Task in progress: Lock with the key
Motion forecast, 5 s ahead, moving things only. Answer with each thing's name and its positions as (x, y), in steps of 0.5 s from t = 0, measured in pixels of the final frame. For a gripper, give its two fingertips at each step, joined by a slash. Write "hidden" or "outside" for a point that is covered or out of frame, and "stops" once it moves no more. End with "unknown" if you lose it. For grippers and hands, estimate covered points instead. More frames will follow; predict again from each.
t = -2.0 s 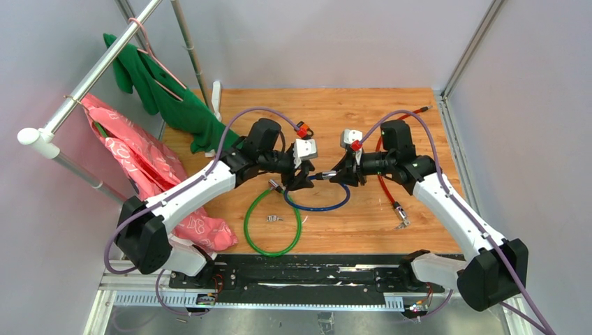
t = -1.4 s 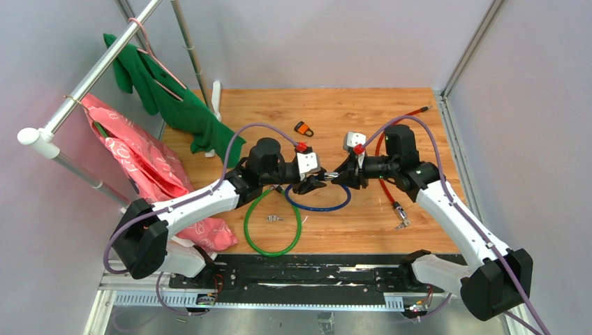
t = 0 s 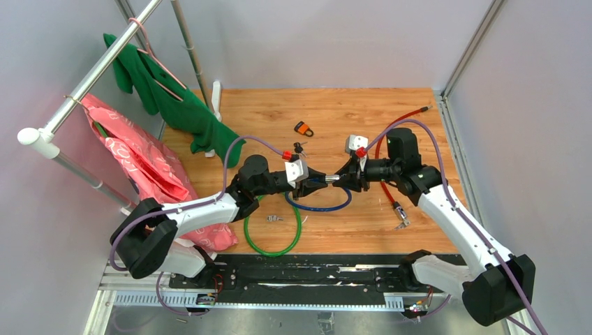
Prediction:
blue cable lock: (318, 193) (319, 193) (320, 193) (319, 196) (318, 196) (319, 191) (319, 187) (317, 186) (312, 184) stops
silver keys of the blue lock: (340, 178) (346, 177) (348, 175) (347, 170) (346, 166) (345, 165) (344, 164) (342, 164) (340, 167) (338, 170) (338, 171)
robot's left gripper: (327, 178)/(328, 184) (328, 182)/(329, 187) (329, 181)/(331, 185) (330, 174)/(332, 178) (330, 176)/(331, 178) (332, 172)/(333, 176) (329, 170)/(330, 176) (324, 167)/(325, 172) (321, 161)/(322, 167) (320, 168)/(320, 174) (319, 168)/(319, 174)
robot's right gripper: (333, 182)/(334, 176) (335, 189)/(342, 169) (338, 194)/(350, 180) (341, 182)/(341, 182) (339, 189)/(339, 189) (337, 183)/(338, 182) (338, 176)/(338, 176) (332, 173)/(333, 172) (327, 168)/(327, 167) (325, 183)/(334, 175) (332, 190)/(347, 177)

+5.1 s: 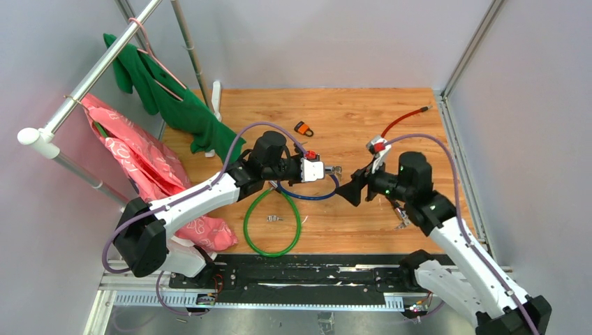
blue cable lock: (308, 183) (308, 183) (308, 183) (308, 183) (310, 188) (310, 190) (310, 194) stops
silver keys of the blue lock: (338, 171) (338, 171) (337, 171) (337, 171) (334, 184) (333, 186) (333, 191) (333, 195) (335, 195) stops
robot's left gripper: (319, 168)/(319, 174) (319, 168)/(320, 174) (320, 169)/(320, 175) (320, 170)/(320, 175) (319, 178)/(319, 184) (317, 179)/(318, 185) (318, 186)/(318, 191) (318, 192)/(318, 197) stops
robot's right gripper: (336, 189)/(350, 176) (340, 170)/(347, 163) (334, 168)/(337, 165) (335, 169)/(335, 169) (334, 181)/(334, 181) (332, 181)/(332, 181) (332, 186)/(332, 186) (332, 192)/(332, 192) (337, 206)/(334, 183) (330, 190)/(331, 174) (336, 198)/(336, 190)

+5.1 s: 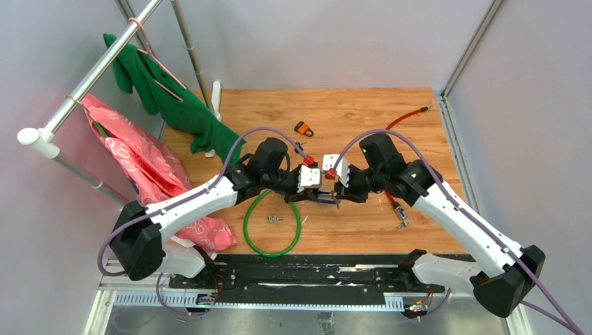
silver keys of the blue lock: (337, 199) hidden (336, 194) (336, 190) (337, 183) (338, 176) (340, 173) (337, 176) (331, 181) (329, 185) (329, 187)
robot's left gripper: (317, 192)/(317, 197) (317, 194)/(317, 199) (317, 196)/(317, 201) (316, 195)/(316, 199) (317, 190)/(318, 195) (319, 185)/(320, 189) (321, 181)/(322, 185) (314, 177)/(315, 182) (308, 183)/(309, 188) (309, 187)/(310, 192) (310, 189)/(310, 193)
robot's right gripper: (336, 196)/(336, 191) (337, 195)/(337, 195) (335, 191)/(335, 191) (340, 200)/(340, 177) (331, 199)/(344, 183) (326, 175)/(328, 173) (327, 174)/(329, 171) (332, 186)/(345, 165) (344, 189)/(345, 168) (330, 192)/(327, 175) (327, 183)/(326, 177)

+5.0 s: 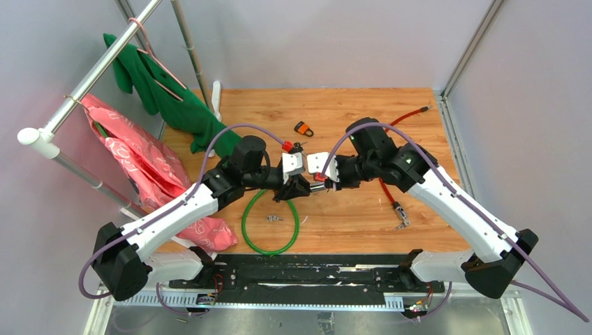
blue cable lock: (303, 188) (306, 188) (315, 188) (333, 183) (331, 184) (326, 186) (316, 191) (304, 195) (302, 196) (302, 196) (303, 189)
silver keys of the blue lock: (329, 187) hidden hidden hidden hidden hidden hidden (336, 201) (335, 199) (334, 197) (335, 192)
robot's left gripper: (310, 189)/(310, 193) (309, 188)/(310, 193) (306, 186)/(306, 189) (309, 175)/(311, 192) (328, 166)/(331, 187) (329, 178)/(329, 179) (311, 182)/(311, 183) (299, 185)/(299, 186) stops
robot's right gripper: (327, 184)/(326, 177) (327, 182)/(327, 182) (351, 179)/(351, 179) (360, 176)/(360, 176) (352, 178)/(352, 178) (354, 177)/(354, 177) (349, 197)/(351, 176) (344, 196)/(348, 174) (332, 195)/(337, 181) (331, 196)/(334, 188) (334, 194)/(334, 194)

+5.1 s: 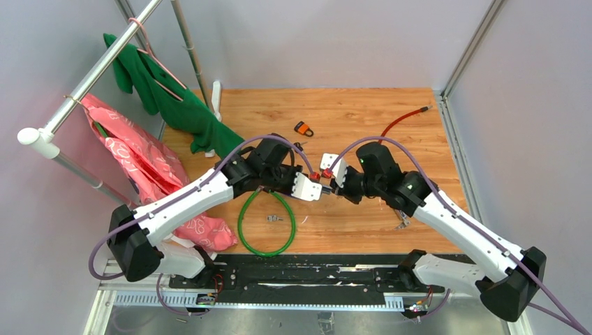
blue cable lock: (303, 188) (299, 175) (289, 168) (290, 173) (291, 174) (292, 172) (289, 166) (321, 173) (337, 182) (333, 184) (330, 186)
silver keys of the blue lock: (335, 192) (331, 179) (320, 171) (323, 178) (323, 180) (327, 179) hidden hidden hidden hidden hidden
robot's left gripper: (297, 180)/(297, 180) (293, 166)/(293, 167) (282, 163)/(282, 164) (285, 170)/(285, 171) (285, 172)/(285, 172) (289, 163)/(289, 163) (271, 154)/(271, 155) (326, 157)/(326, 158) (343, 183)/(342, 190) (331, 198)/(329, 225) (278, 188)/(297, 206)
robot's right gripper: (335, 190)/(335, 190) (359, 179)/(359, 179) (346, 200)/(355, 177) (317, 189)/(324, 168) (319, 179)/(319, 177) (332, 176)/(332, 175) (368, 165)/(368, 165) (397, 149)/(397, 149) (388, 150)/(388, 150) (359, 164)/(359, 164) (330, 174)/(331, 174)

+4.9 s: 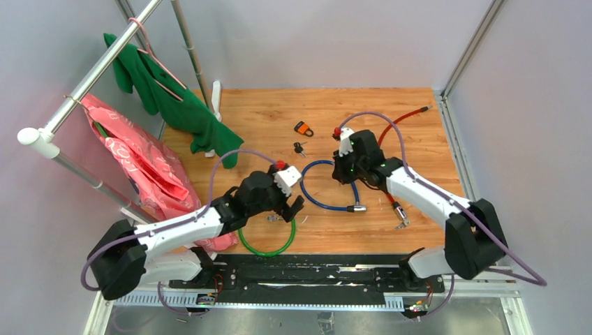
red cable lock: (389, 163) (389, 163) (389, 163) (389, 163) (389, 163) (388, 163) (390, 158) (387, 159) (370, 165) (359, 172) (352, 180)
robot's left gripper: (287, 184)/(304, 205) (273, 182)/(294, 196) (267, 176)/(288, 188) (267, 176)/(288, 188) (268, 176)/(288, 188) (268, 176)/(289, 189) (269, 177)/(289, 190) (271, 178)/(290, 192) (292, 174)/(306, 182) (330, 175)/(347, 180) (340, 172)/(345, 173)
robot's right gripper: (334, 175)/(334, 175) (325, 191)/(325, 191) (324, 191)/(329, 189) (321, 185)/(337, 176) (375, 173)/(394, 172) (375, 182)/(382, 182) (382, 176)/(382, 176) (378, 167)/(378, 167) (361, 176)/(361, 176) (344, 194)/(344, 194) (342, 201)/(342, 201)

